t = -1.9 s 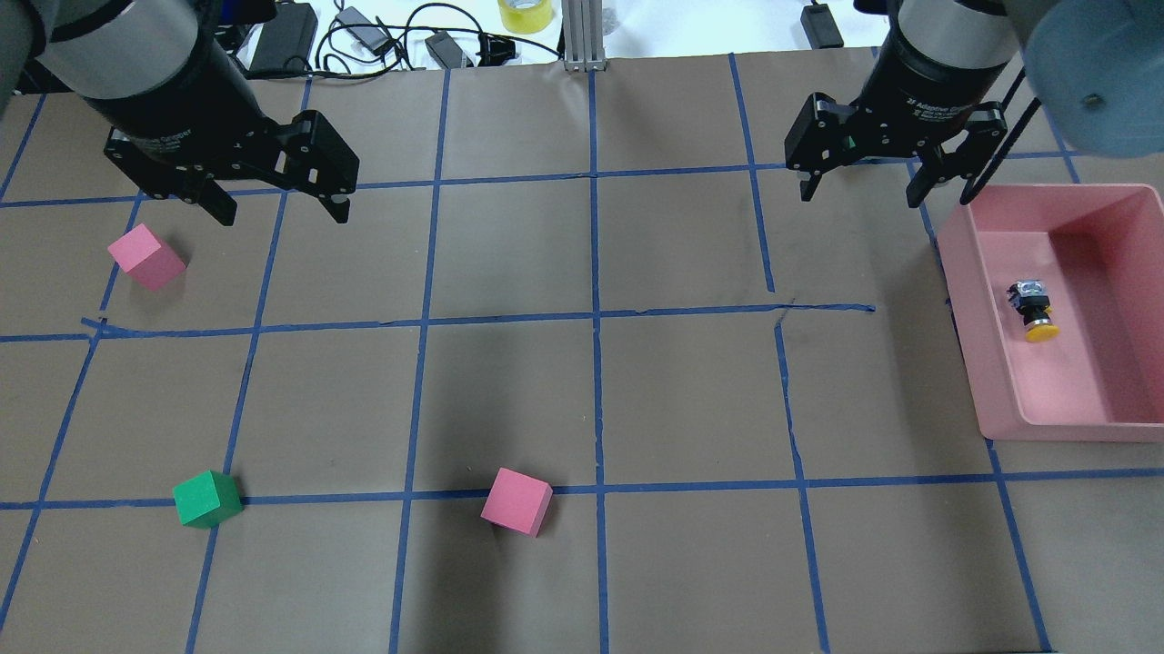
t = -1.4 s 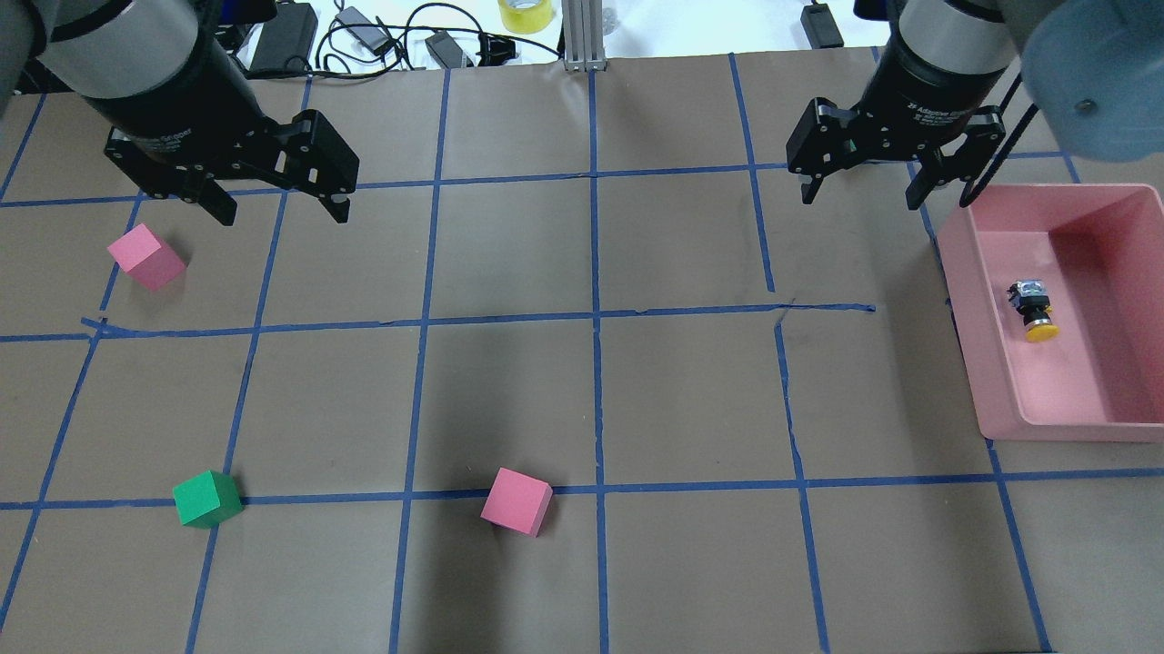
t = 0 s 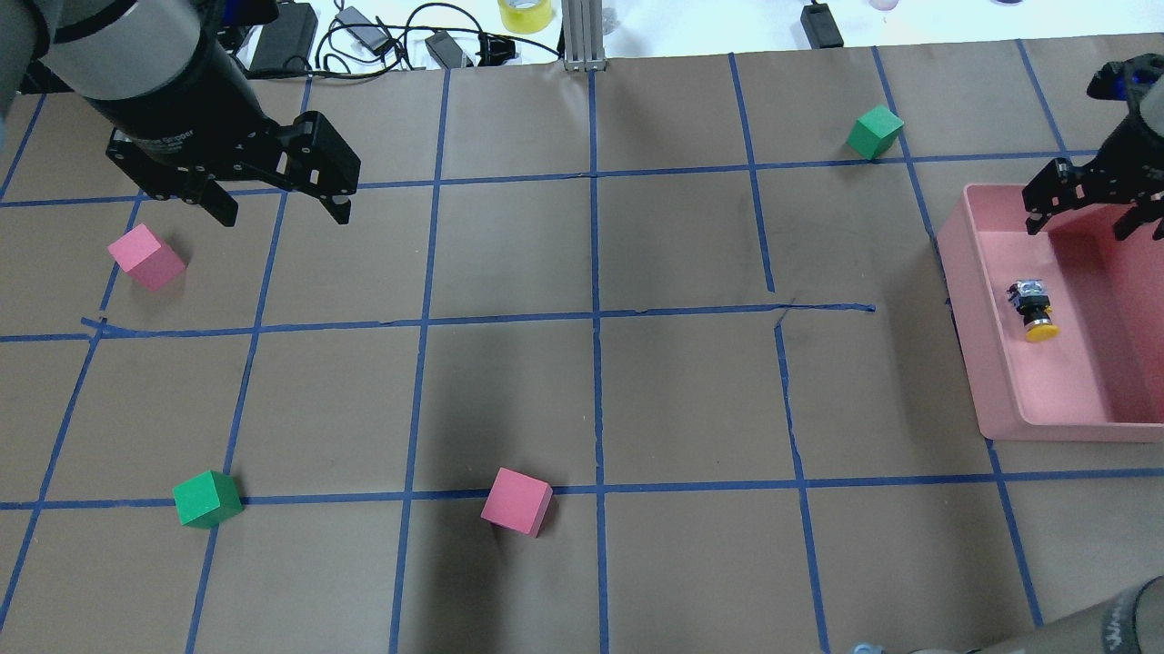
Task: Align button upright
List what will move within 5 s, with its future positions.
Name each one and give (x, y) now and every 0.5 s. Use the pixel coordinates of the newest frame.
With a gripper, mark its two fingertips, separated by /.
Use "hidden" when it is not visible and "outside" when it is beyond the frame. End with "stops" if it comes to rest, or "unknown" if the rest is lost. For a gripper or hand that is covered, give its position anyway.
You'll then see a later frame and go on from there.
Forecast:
yellow-capped black push button: (1033, 309) (1033, 309) (1033, 309) (1033, 309) (1033, 309) (1033, 309) (1032, 309) (1031, 308) (1015, 295) (922, 262) (828, 229)
robot's right gripper: (1036, 227)/(1118, 233) (1024, 271)/(1097, 278) (1021, 280)/(1091, 289) (1021, 277)/(1090, 286) (1012, 278)/(1080, 286) (1005, 287)/(1071, 292) (1001, 294)/(1063, 298) (1012, 299)/(1040, 301) (1020, 283)/(1049, 285) (1025, 200)/(1057, 200) (897, 154)/(930, 155)

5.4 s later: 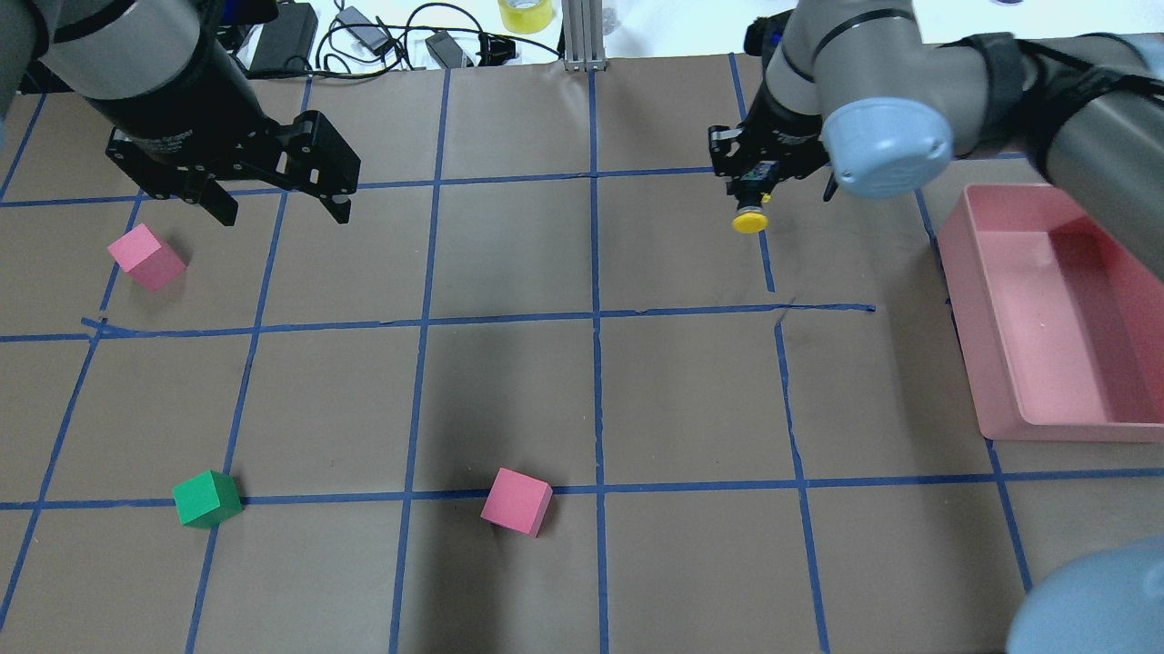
yellow-capped black push button: (749, 202) (684, 247) (618, 292) (585, 319) (584, 329) stops
robot's right gripper: (737, 185)/(769, 187) (605, 250)/(635, 249) (571, 291)/(599, 290) (571, 312)/(598, 310) (569, 325)/(596, 323) (569, 327)/(599, 324) (558, 325)/(613, 320) (605, 272)/(675, 268) (726, 205)/(810, 203) (770, 164)/(865, 159) (776, 153)/(875, 149)

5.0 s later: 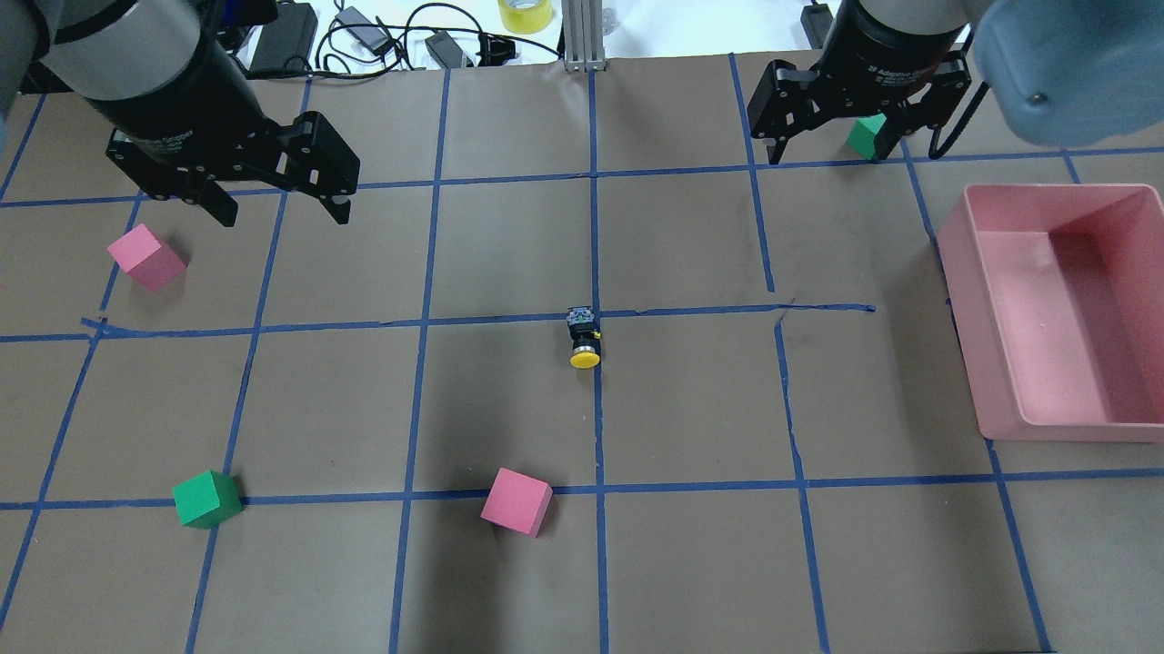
robot's right gripper: (776, 153)/(875, 149) (794, 151)/(898, 147) (813, 152)/(918, 150) (810, 154)/(914, 153) (810, 158)/(913, 157) (809, 161)/(912, 161) stops

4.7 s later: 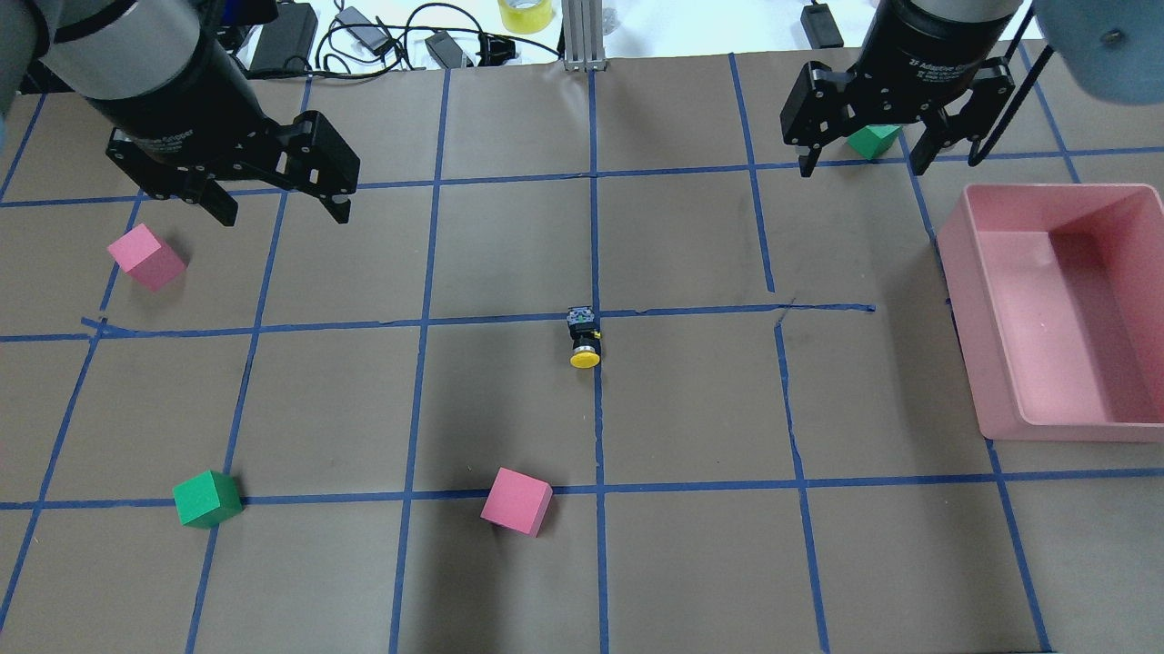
robot's left gripper: (237, 217)/(341, 214) (238, 217)/(342, 214) (260, 229)/(360, 225) (350, 281)/(441, 268) (458, 327)/(536, 312) (517, 341)/(590, 333) (535, 349)/(601, 347) (544, 348)/(607, 347) (549, 355)/(611, 356) (560, 354)/(612, 358) (575, 333)/(602, 336)

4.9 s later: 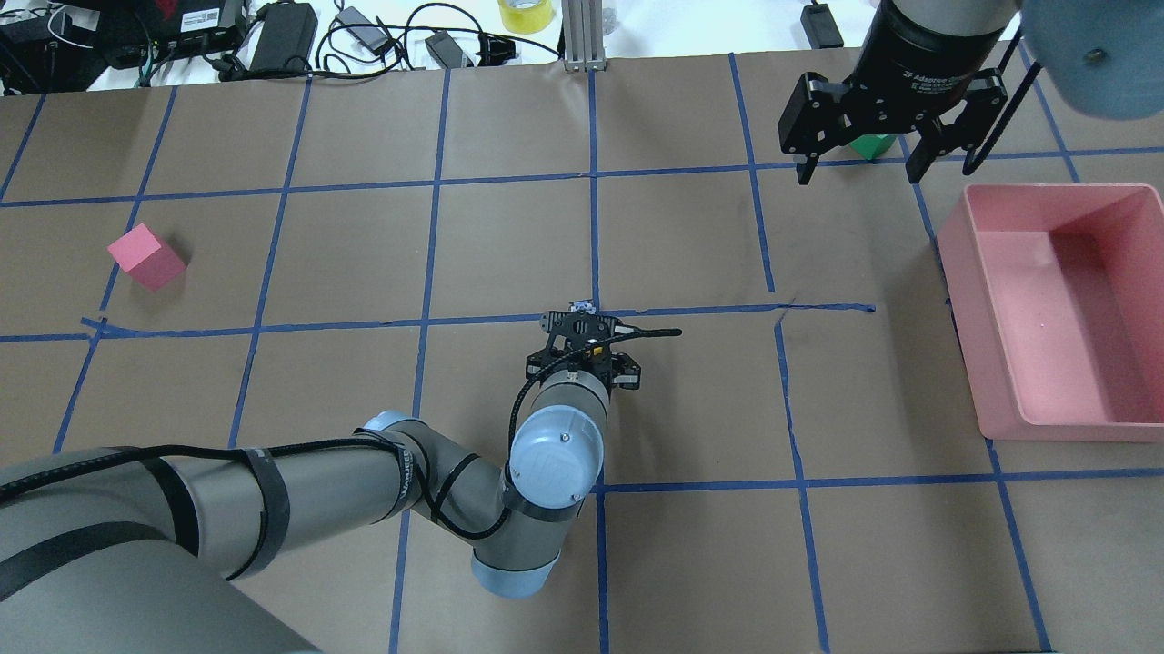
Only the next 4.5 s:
yellow-capped black push button: (587, 331) hidden hidden (577, 314) (595, 307) stops
robot's left gripper: (575, 344)/(602, 346) (557, 296)/(585, 298) (540, 294)/(570, 289) (572, 321)/(596, 303) (595, 313)/(614, 291) (594, 308)/(613, 286) (587, 316)/(615, 284) (538, 273)/(587, 220) (403, 248)/(486, 226) (306, 189)/(399, 192)

